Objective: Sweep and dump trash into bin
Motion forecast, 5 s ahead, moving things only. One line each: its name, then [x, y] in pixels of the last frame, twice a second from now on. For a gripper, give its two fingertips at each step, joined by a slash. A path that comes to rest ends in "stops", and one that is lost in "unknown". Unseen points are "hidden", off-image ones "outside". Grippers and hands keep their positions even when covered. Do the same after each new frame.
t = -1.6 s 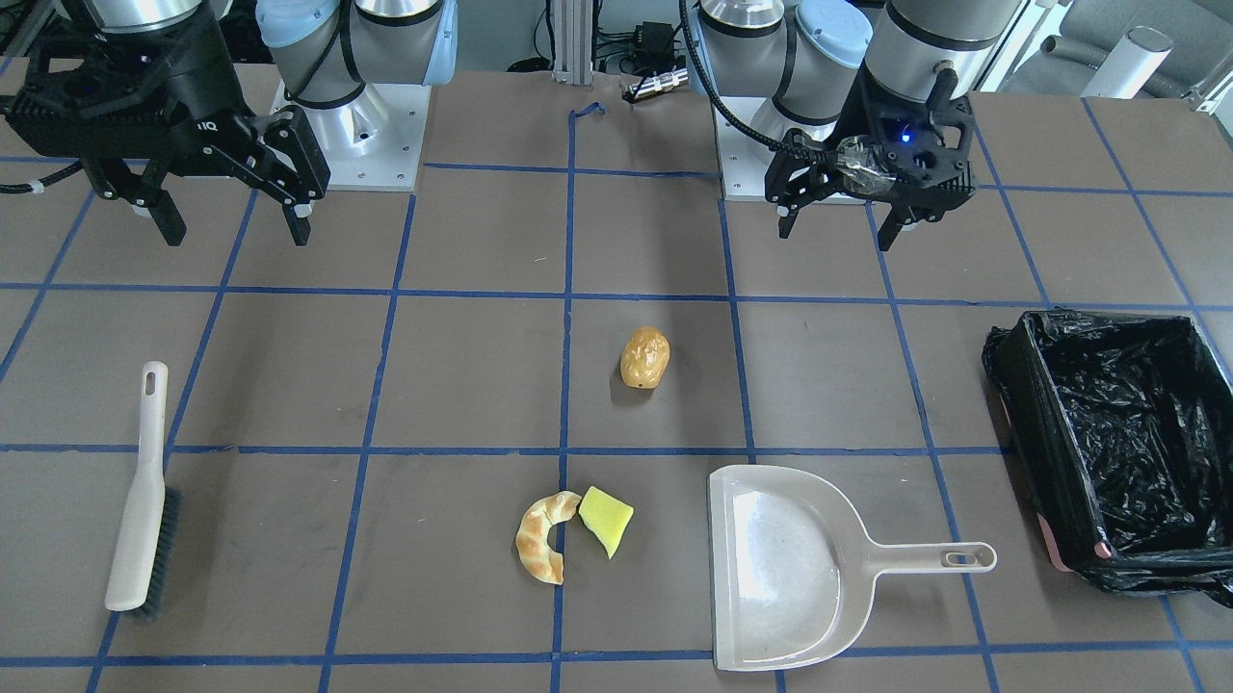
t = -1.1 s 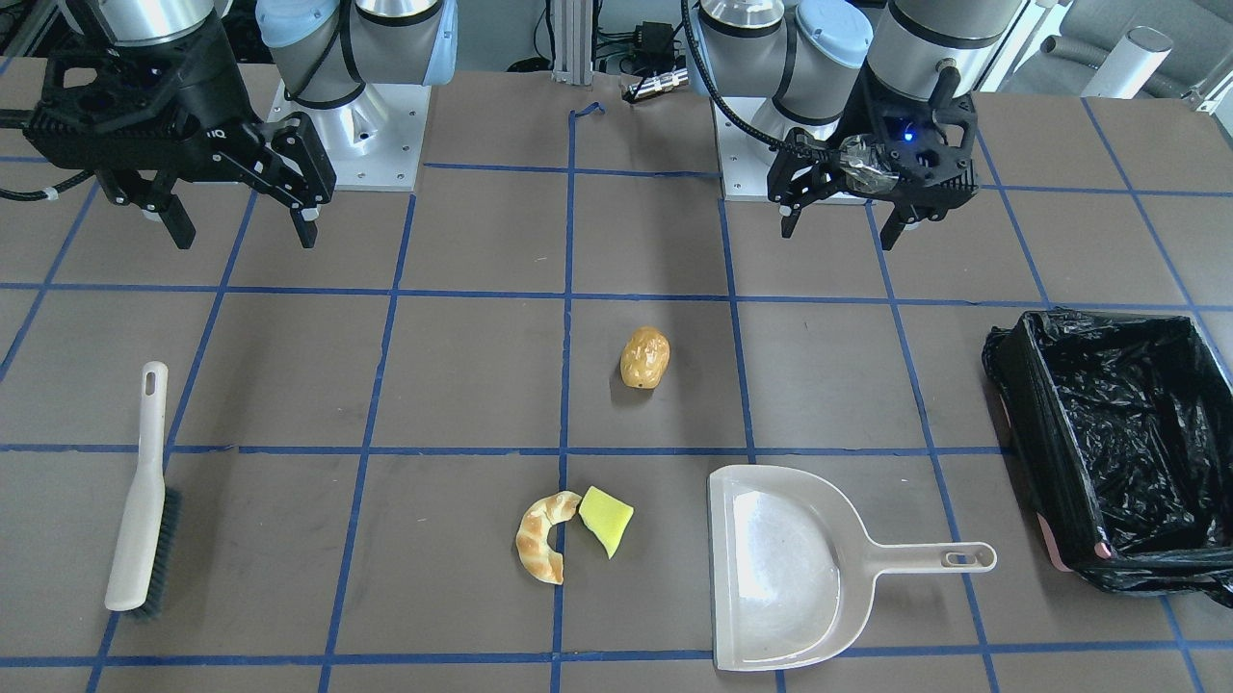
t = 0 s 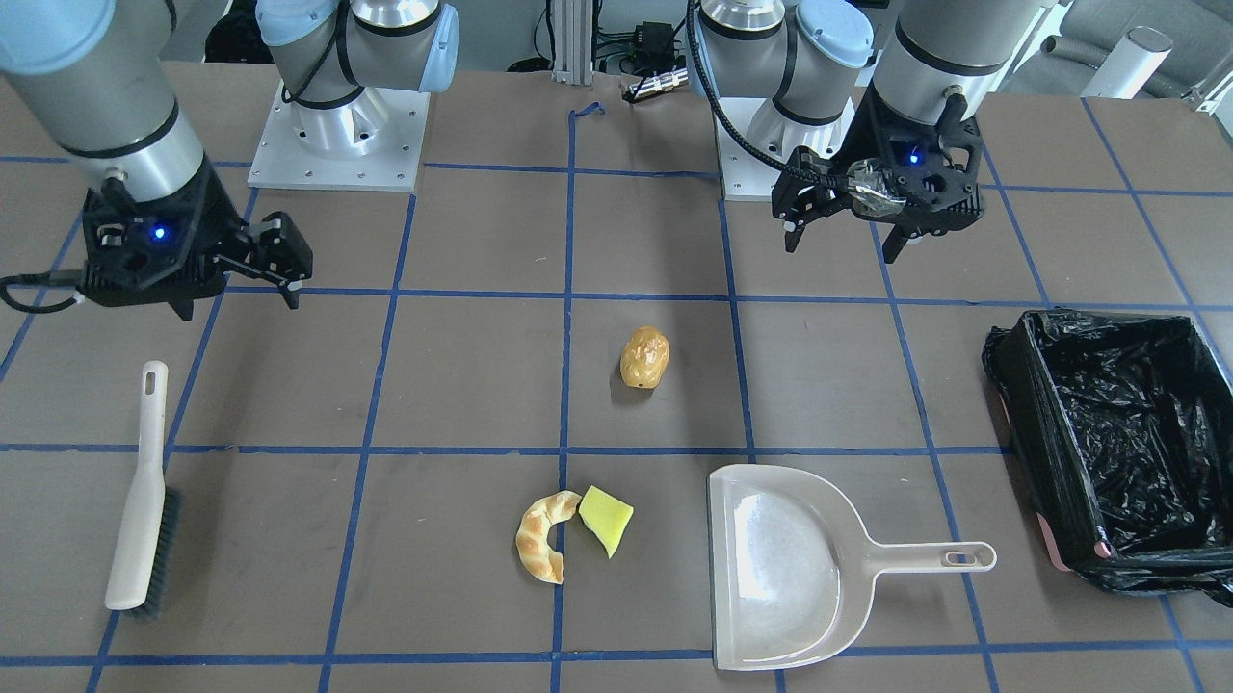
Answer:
white hand brush: [143, 500] [143, 500] [143, 500] [143, 500] [143, 500] [145, 500] [143, 503] [165, 504] [241, 503] [340, 509] [440, 515]
robot's left gripper: [885, 280]/[796, 277] [897, 287]/[828, 321] [937, 305]/[889, 359] [954, 357]/[938, 423] [938, 419]/[932, 489] [935, 469]/[932, 543] [929, 494]/[939, 572] [926, 510]/[943, 588] [922, 524]/[939, 603] [921, 529]/[936, 604] [924, 554]/[929, 582]
robot's right gripper: [263, 355]/[173, 369] [214, 422]/[131, 439] [198, 432]/[122, 448] [192, 410]/[123, 423] [190, 397]/[130, 405] [194, 393]/[148, 399] [183, 396]/[161, 398] [182, 392]/[159, 393] [298, 379]/[276, 377] [437, 363]/[416, 358] [525, 387]/[505, 382]

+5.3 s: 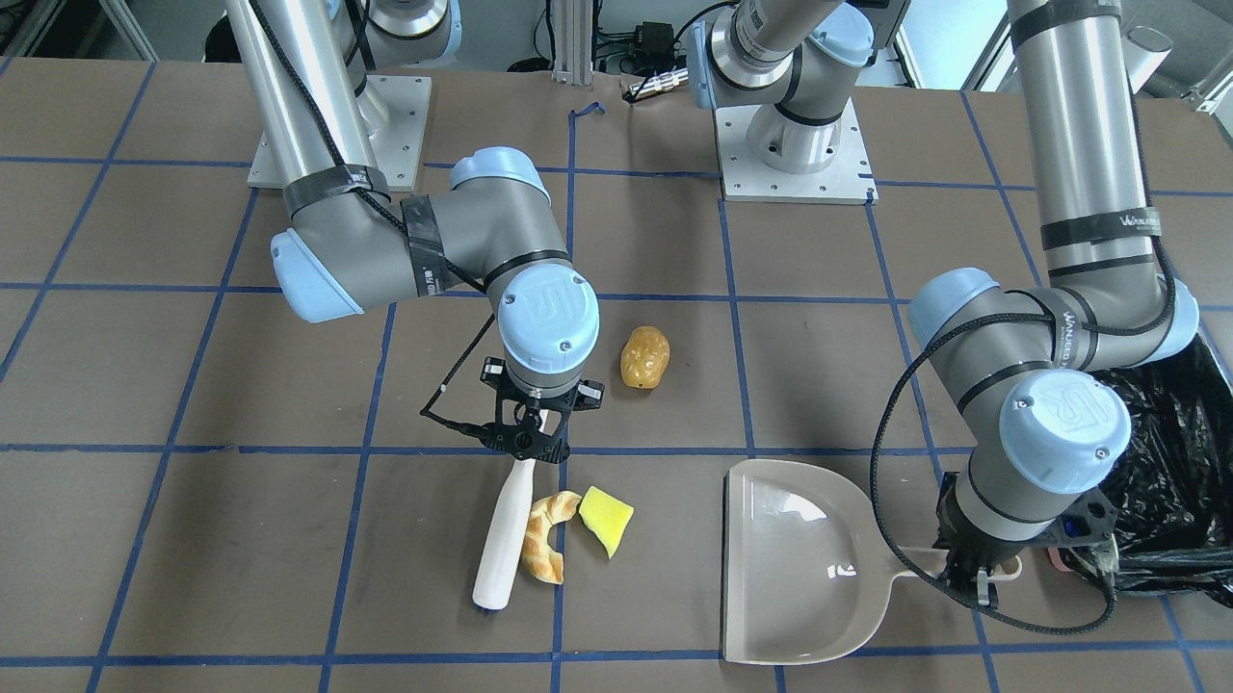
white hand brush: [509, 520] [542, 523] [576, 525] [623, 524] [670, 525] [719, 527] [741, 528] [681, 523] [622, 518] [566, 504] [525, 463]
white dustpan: [823, 562] [836, 567] [848, 572] [846, 573] [846, 574] [846, 574] [844, 569] [839, 548] [833, 528] [826, 501] [815, 452]
curved croissant: [547, 535] [579, 538] [613, 541] [658, 542] [707, 548] [758, 560] [797, 565] [793, 545] [789, 525] [784, 499] [773, 451]
yellow sponge piece: [605, 520] [634, 524] [664, 528] [703, 540] [746, 561] [796, 592] [833, 611] [828, 590] [823, 569] [816, 541] [805, 491]
robot's left gripper: [940, 554]/[944, 582] [969, 560]/[974, 588] [967, 558]/[973, 586] [965, 558]/[972, 586] [964, 558]/[970, 586] [964, 558]/[970, 586] [964, 559]/[970, 586] [964, 558]/[970, 586] [969, 546]/[974, 574] [941, 490]/[944, 516] [929, 429]/[931, 454]
robot's right gripper: [552, 401]/[533, 396] [589, 410]/[569, 405] [622, 411]/[603, 406] [671, 409]/[652, 404] [710, 411]/[691, 406] [763, 412]/[744, 408] [788, 410]/[768, 407] [764, 403]/[743, 401] [670, 397]/[648, 395] [580, 365]/[558, 364] [543, 335]/[522, 333]

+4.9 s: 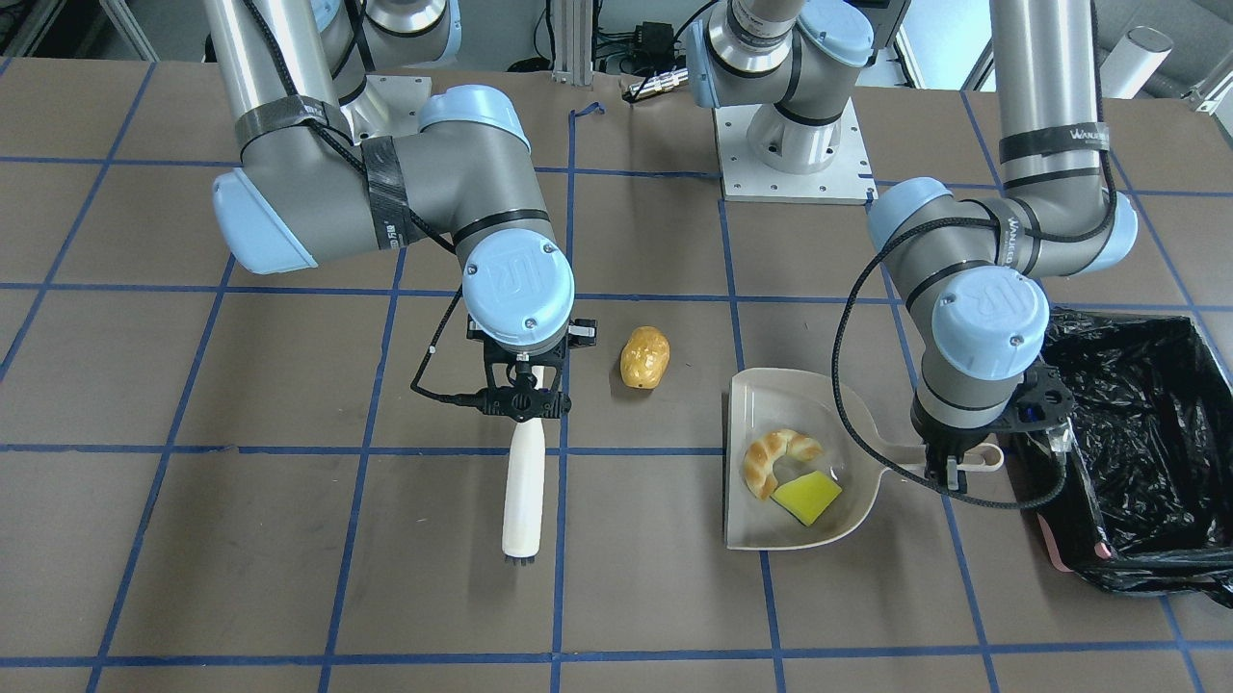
white hand brush: [526, 468] [520, 433] [540, 407] [574, 387] [608, 371] [642, 379] [676, 386] stops
white dustpan: [817, 458] [800, 415] [792, 396] [789, 392] [786, 389] [789, 393] [791, 397] [792, 401] [793, 404] [792, 407] [785, 410]
curved croissant: [774, 456] [760, 414] [754, 397] [751, 393] [750, 392] [751, 397] [753, 403] [755, 406] [759, 410] [759, 413] [749, 415]
yellow sponge piece: [807, 497] [792, 452] [785, 432] [782, 426] [781, 422] [784, 427] [787, 432] [789, 435] [789, 438] [788, 441] [779, 444]
golden brown potato: [645, 358] [645, 358] [646, 358] [647, 358] [653, 358] [687, 359] [722, 360] [732, 364] [731, 369] [728, 373] [720, 370]
robot's left gripper: [930, 437]/[932, 462] [911, 391]/[915, 415] [885, 364]/[889, 386] [884, 360]/[888, 383] [889, 361]/[895, 383] [886, 363]/[893, 385] [889, 366]/[896, 388] [890, 367]/[897, 389] [893, 370]/[900, 392] [888, 372]/[895, 395] [881, 375]/[887, 397]
robot's right gripper: [545, 337]/[524, 336] [547, 316]/[527, 313] [573, 293]/[555, 289] [610, 275]/[593, 269] [651, 276]/[634, 271] [689, 287]/[672, 283] [715, 294]/[698, 291] [732, 300]/[714, 298] [740, 302]/[722, 301] [703, 298]/[684, 297] [693, 294]/[675, 293]

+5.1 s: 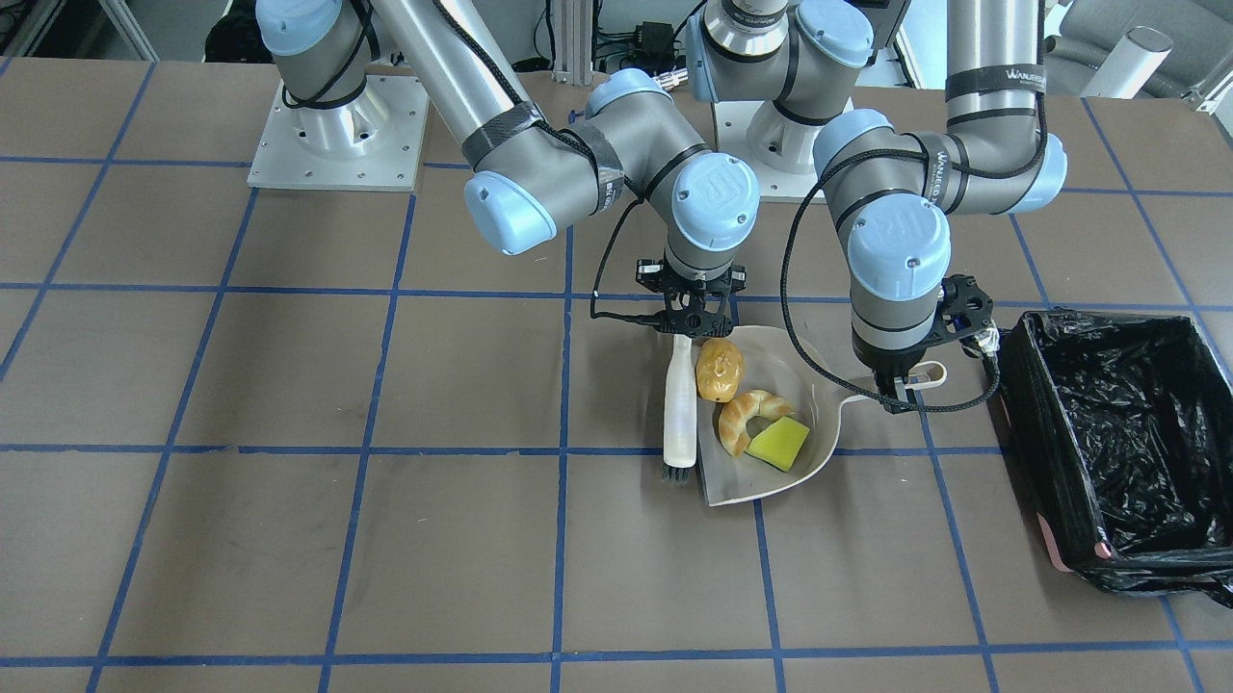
white hand brush: [680, 393] [687, 393] [605, 415] [514, 440] [420, 463] [316, 481] [212, 499] [123, 514] stops
white dustpan: [784, 410] [775, 419] [773, 422] [770, 424] [784, 423] [875, 406] [966, 390] [1053, 374] [1109, 362] [1156, 370] [1200, 383]
curved croissant: [747, 416] [744, 430] [742, 433] [741, 435] [755, 434] [849, 419] [943, 404] [1031, 389] [1083, 375] [1131, 381] [1178, 393]
yellow sponge piece: [778, 445] [768, 462] [769, 467] [771, 471] [788, 471] [882, 456] [976, 442] [1063, 427] [1116, 413] [1159, 419] [1200, 430]
golden brown potato: [719, 370] [726, 377] [724, 377] [721, 376] [734, 373] [828, 356] [922, 339] [1010, 324] [1068, 312] [1121, 322] [1174, 337]
robot's left gripper: [880, 376]/[887, 398] [869, 384]/[876, 407] [865, 386]/[872, 409] [856, 390]/[864, 413] [885, 393]/[893, 418] [983, 404]/[993, 430] [1093, 392]/[1104, 418] [1174, 370]/[1185, 394] outside outside outside
robot's right gripper: [694, 294]/[676, 293] [707, 292]/[689, 290] [663, 304]/[645, 303] [568, 309]/[548, 308] [450, 335]/[428, 333] [293, 364]/[270, 362] [187, 396]/[164, 396] [169, 404]/[147, 405] [169, 405]/[148, 406] [166, 421]/[119, 423] [150, 411]/[63, 413]

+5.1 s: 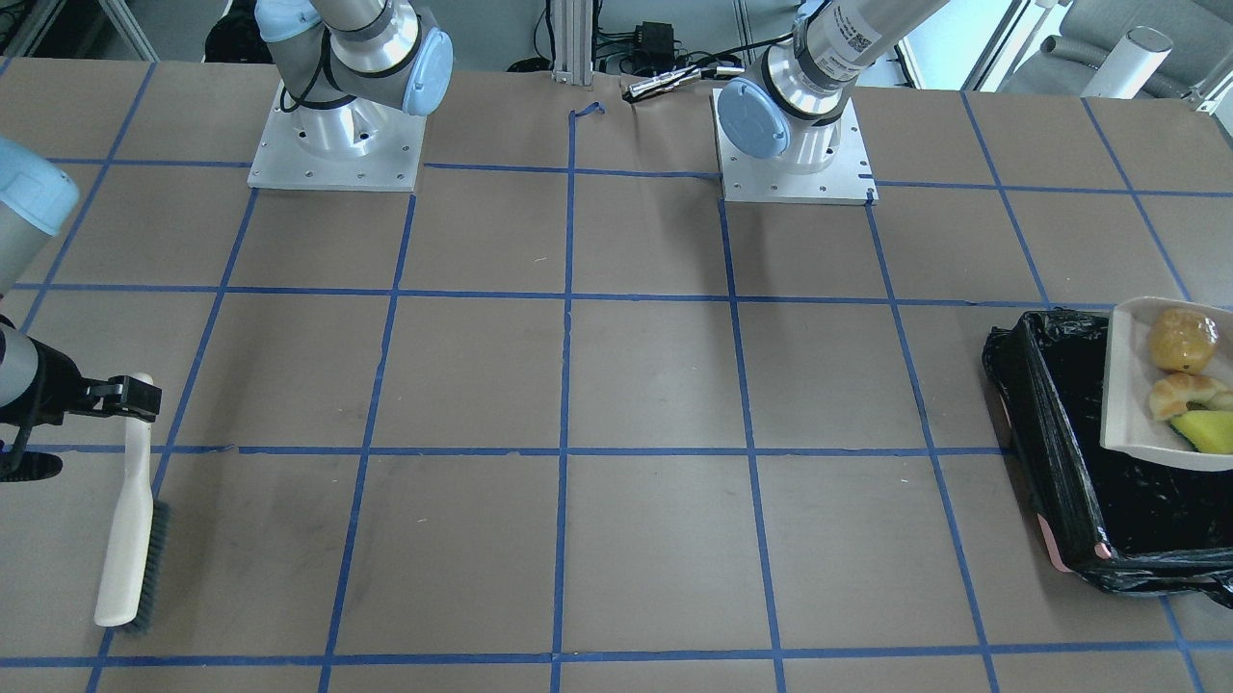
white dustpan: [1206, 385] [1211, 397] [1216, 408] [1221, 420] [1223, 432] [1225, 443] [1227, 452] [1229, 460] hidden hidden hidden
curved croissant: [1185, 395] [1191, 401] [1198, 407] [1204, 414] [1193, 409] [1179, 405] [1118, 416] [1065, 425] stops
yellow sponge piece: [1206, 431] [1210, 437] [1215, 443] [1219, 448] [1216, 443] [1212, 437] [1212, 435] [1213, 434] [1219, 438] [1203, 470] [1181, 504]
golden brown potato: [1181, 339] [1184, 344] [1186, 349] [1189, 354] [1126, 364] [1067, 373] stops
robot's right gripper: [142, 402]/[53, 403] [134, 309]/[23, 313] [269, 228]/[151, 230] [399, 200]/[290, 214] [425, 196]/[320, 216] [429, 192]/[325, 212] [430, 192]/[326, 212] [427, 191]/[322, 211] [407, 198]/[300, 208] [384, 187]/[278, 191] [386, 187]/[280, 192]

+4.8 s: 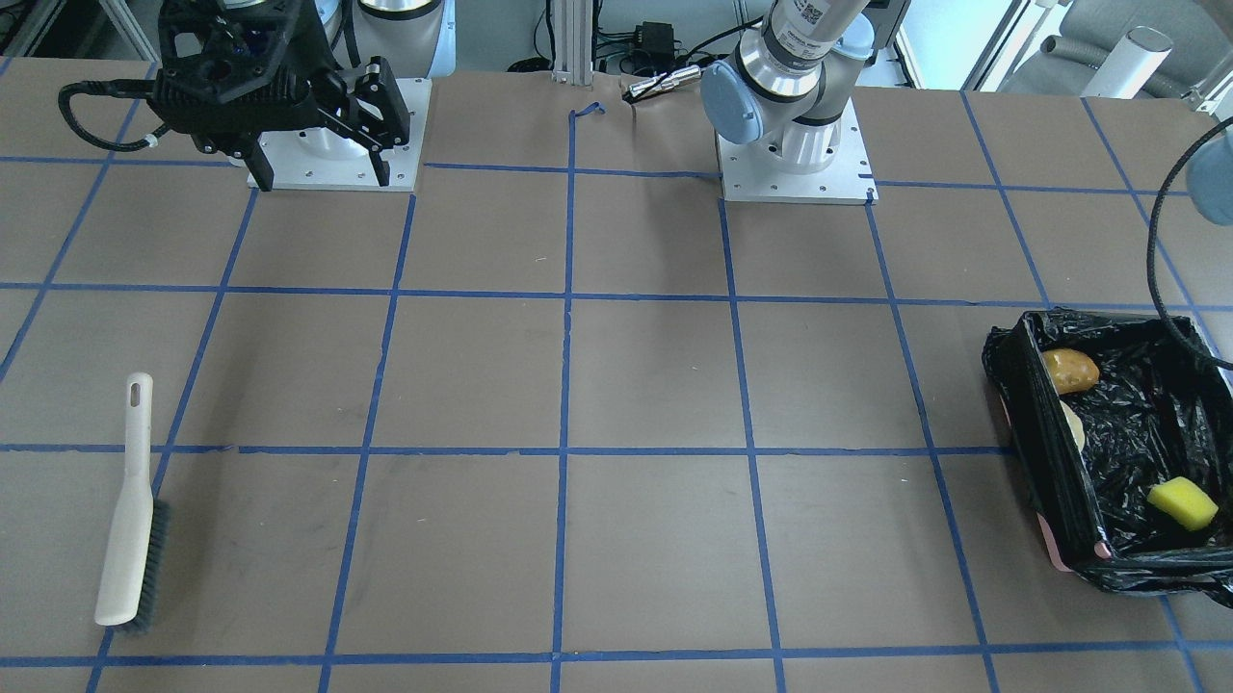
white dustpan: hidden hidden [1151, 454] [1011, 474] [881, 495] [841, 514] [825, 530] [811, 544] [809, 549] [807, 555] [805, 560]
robot's left gripper: outside outside outside [1191, 493]/[1184, 520] [1027, 491]/[1032, 520] [962, 507]/[968, 535] [936, 524]/[941, 552] [925, 531]/[931, 558] [921, 536]/[927, 563] stops

